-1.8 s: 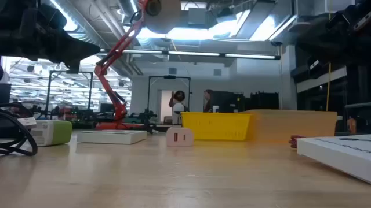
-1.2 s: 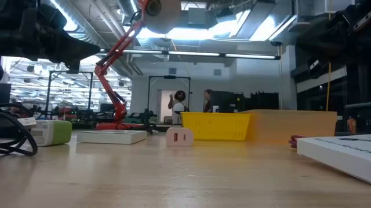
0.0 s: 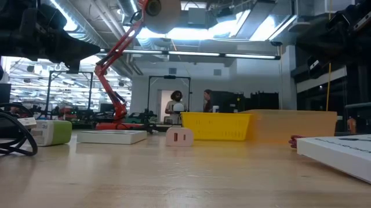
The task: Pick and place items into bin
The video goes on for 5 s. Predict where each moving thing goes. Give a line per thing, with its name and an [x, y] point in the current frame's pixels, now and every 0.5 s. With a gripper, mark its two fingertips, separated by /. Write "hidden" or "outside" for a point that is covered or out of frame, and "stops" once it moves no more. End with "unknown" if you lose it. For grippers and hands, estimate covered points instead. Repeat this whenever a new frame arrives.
robot's left gripper: [99, 50]/[98, 50] [99, 50]/[98, 50] [99, 50]/[98, 50] [99, 50]/[98, 50] [100, 51]/[99, 51] [100, 51]/[100, 51] [100, 51]/[100, 51] [108, 43]/[107, 43] [123, 54]/[123, 54] [128, 63]/[128, 63] [133, 66]/[132, 66]
robot's right gripper: [294, 47]/[294, 47] [294, 47]/[294, 47] [294, 47]/[294, 47] [294, 47]/[294, 47] [294, 45]/[294, 45] [294, 47]/[294, 47] [293, 39]/[293, 39] [280, 42]/[280, 42] [268, 47]/[268, 47] [266, 50]/[266, 50] [265, 41]/[265, 41]

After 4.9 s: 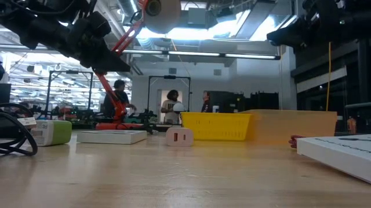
robot's left gripper: [129, 69]/[129, 69] [138, 67]/[137, 66] [141, 67]/[139, 64] [139, 53]/[134, 52] [133, 42]/[133, 42] [128, 15]/[128, 15] [137, 27]/[137, 27] [146, 23]/[146, 23] [151, 31]/[151, 31] stops
robot's right gripper: [265, 40]/[265, 40] [262, 42]/[262, 42] [259, 40]/[259, 40] [261, 37]/[261, 37] [266, 32]/[266, 32] [299, 58]/[299, 58] [359, 73]/[359, 73] outside outside outside outside

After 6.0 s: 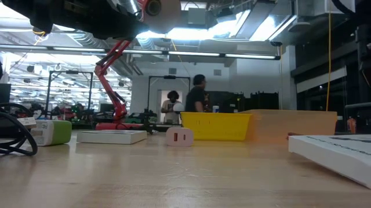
white adapter box: [346, 155] [345, 155] [342, 149] [323, 111] [294, 54] [281, 23] [270, 35] [259, 48] [257, 63] [270, 79] [276, 91]
robot's left gripper: [147, 28]/[147, 28] [147, 29]/[147, 29] [147, 29]/[147, 29] [147, 29]/[147, 29] [148, 29]/[147, 29] [148, 29]/[148, 29] [150, 34]/[150, 34] [150, 34]/[150, 34] [148, 41]/[148, 41] stops
robot's right gripper: outside outside outside [350, 99]/[350, 101] [312, 51]/[311, 52] [304, 23]/[304, 24] [292, 30]/[292, 30] [275, 48]/[275, 48] [270, 55]/[271, 55] [278, 64]/[279, 64] [281, 76]/[282, 76]

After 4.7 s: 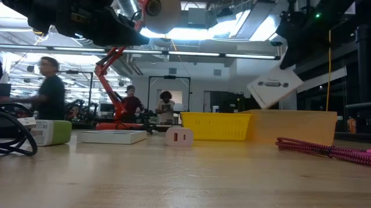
white adapter box: [275, 86] [277, 94] [276, 106] [279, 116] [282, 124] hidden hidden hidden hidden hidden hidden
robot's left gripper: [148, 41]/[148, 41] [148, 41]/[148, 41] [148, 41]/[148, 41] [147, 41]/[147, 41] [147, 41]/[147, 41] [147, 43]/[147, 43] [142, 57]/[142, 57] [135, 61]/[135, 61] [119, 64]/[119, 64] [107, 70]/[106, 70] [94, 83]/[93, 83]
robot's right gripper: [281, 72]/[281, 72] [281, 80]/[281, 80] [275, 95]/[276, 95] [275, 103]/[276, 103] [278, 114]/[281, 113] [261, 93]/[264, 93] [250, 70]/[250, 70] [231, 66]/[231, 66] [212, 66]/[212, 66] [162, 88]/[162, 88] [140, 110]/[140, 110]

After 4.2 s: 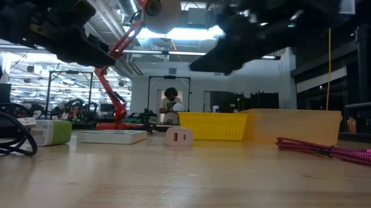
white box with barcode labels: [112, 137] [112, 137] [112, 137] [112, 135] [111, 134] [113, 129] [115, 127] [114, 127] [114, 126] [115, 124] [116, 119]
robot's left gripper: [114, 63]/[114, 63] [99, 78]/[99, 78] [93, 87]/[92, 86] [93, 88]/[92, 88] [95, 89]/[94, 88] [96, 89]/[95, 88] [95, 94]/[95, 88] [93, 106]/[99, 96] [98, 119]/[105, 108] [103, 124]/[110, 113] [115, 121]/[119, 114]
robot's right gripper: [188, 72]/[188, 72] [152, 98]/[152, 98] [145, 120]/[145, 120] [139, 129]/[139, 129] [139, 133]/[139, 133] [143, 138]/[143, 138] stops

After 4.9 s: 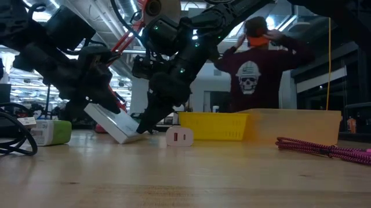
white box with barcode labels: [115, 123] [119, 100] [124, 78] [132, 57] [156, 44] [179, 31] [199, 31] [212, 34] [216, 37] [224, 36] [249, 56]
robot's left gripper: [114, 122]/[118, 113] [121, 101]/[122, 98] [124, 63]/[124, 60] [128, 50]/[127, 47] [142, 36]/[142, 34] [173, 29]/[173, 27] [192, 29]/[192, 27] [208, 32]/[208, 31] [208, 35]/[208, 32] [193, 26]/[191, 22] [177, 32]/[177, 32]
robot's right gripper: [143, 139]/[143, 139] [150, 125]/[150, 125] [165, 82]/[165, 82] [194, 48]/[194, 48] [224, 43]/[224, 43] [225, 44]/[225, 44] [226, 41]/[224, 45] [227, 38]/[223, 44] [224, 43]/[223, 44] [231, 43]/[231, 43] [258, 61]/[258, 62]

